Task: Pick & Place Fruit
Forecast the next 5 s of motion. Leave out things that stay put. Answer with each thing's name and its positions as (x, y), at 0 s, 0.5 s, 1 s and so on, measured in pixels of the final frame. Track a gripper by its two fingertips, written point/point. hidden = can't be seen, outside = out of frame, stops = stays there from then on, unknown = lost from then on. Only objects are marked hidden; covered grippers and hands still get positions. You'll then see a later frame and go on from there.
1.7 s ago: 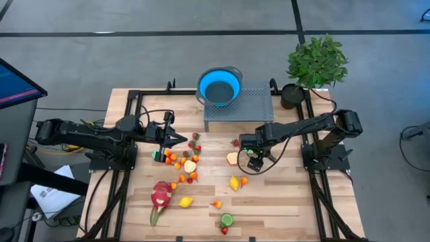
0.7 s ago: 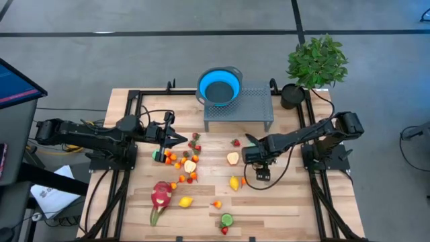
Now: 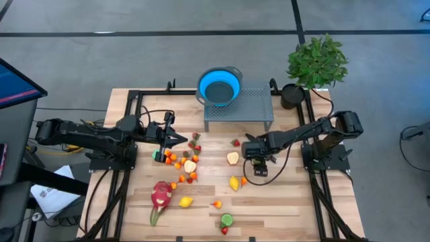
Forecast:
brown kiwi: hidden hidden hidden hidden hidden hidden hidden hidden (223, 125) hidden (213, 89)
robot's right gripper: (257, 167)/(258, 155) (258, 168)/(259, 156) (257, 168)/(259, 156) (257, 168)/(259, 156) (257, 167)/(258, 157) (257, 166)/(258, 157) (251, 167)/(251, 159) (232, 153)/(231, 143) (215, 113)/(218, 103) (216, 100)/(220, 90) (217, 97)/(222, 86)

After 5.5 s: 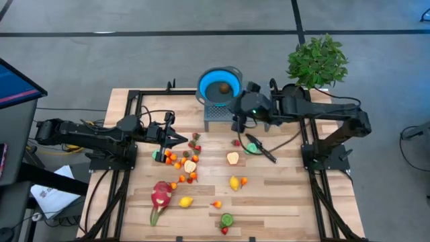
green lime half: (251, 149) (251, 149) (251, 149) (251, 149) (251, 149) (250, 149) (246, 152) stops
robot's right gripper: (229, 109)/(233, 99) (251, 130)/(252, 126) (264, 137)/(265, 136) (278, 153)/(279, 152) (275, 158)/(280, 152) (272, 162)/(277, 156) (271, 162)/(273, 157) (271, 162)/(273, 158) (271, 161)/(273, 159) (271, 160)/(272, 157) (272, 163)/(274, 161)

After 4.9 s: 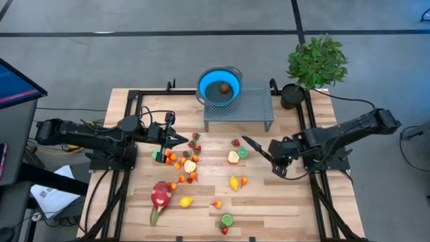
black knife: (259, 149) (258, 131) (261, 111) (259, 99) (257, 93) (256, 97) stops
robot's right gripper: (273, 163)/(274, 161) (267, 153)/(269, 151) (272, 129)/(274, 127) (271, 115)/(273, 113) (268, 109)/(270, 107) (264, 113)/(266, 111) (262, 114)/(267, 109) (266, 111)/(269, 108) (266, 119)/(266, 118) (262, 135)/(262, 135) (257, 145)/(257, 145)

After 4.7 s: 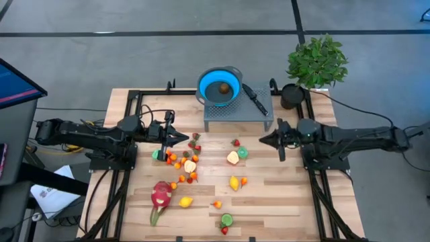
robot's left gripper: (189, 138)/(189, 138) (190, 134)/(190, 134) (192, 135)/(192, 135) (204, 135)/(204, 135) (221, 135)/(221, 135) (232, 142)/(232, 142) (234, 142)/(234, 142) (235, 136)/(235, 143) (236, 137)/(235, 153) (234, 147)/(236, 160) (232, 148)/(235, 160)
robot's right gripper: (259, 140)/(259, 140) (256, 146)/(256, 146) (255, 145)/(255, 145) (255, 145)/(255, 145) (255, 146)/(255, 146) (255, 146)/(255, 146) (255, 147)/(255, 147) stops

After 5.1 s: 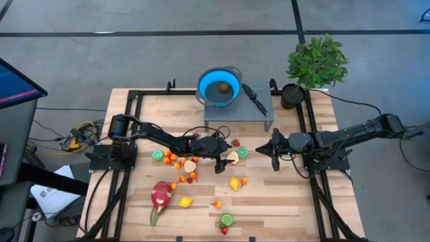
red apple half: (233, 158) (233, 158) (233, 158) (232, 156) (231, 154) (232, 155) (233, 157) (233, 158) (232, 146) (231, 130) (224, 116)
robot's left gripper: (232, 148)/(235, 161) (232, 148)/(235, 160) (231, 150)/(234, 161) (231, 149)/(235, 161) (231, 149)/(235, 159) (232, 150)/(234, 157) (233, 152)/(234, 158) (234, 153)/(235, 159) (238, 147)/(239, 152) (230, 121)/(232, 127) (211, 79)/(214, 83)

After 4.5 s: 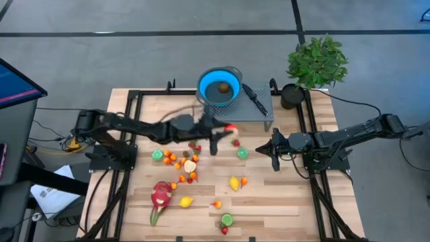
red apple half: (231, 130) (224, 116) (218, 101) (216, 97) stops
robot's left gripper: (230, 121)/(232, 127) (211, 79)/(214, 83) (210, 78)/(214, 82) (211, 78)/(214, 82) (218, 98)/(218, 98) (224, 127)/(224, 127) (212, 139)/(212, 139) (189, 135)/(189, 135) stops

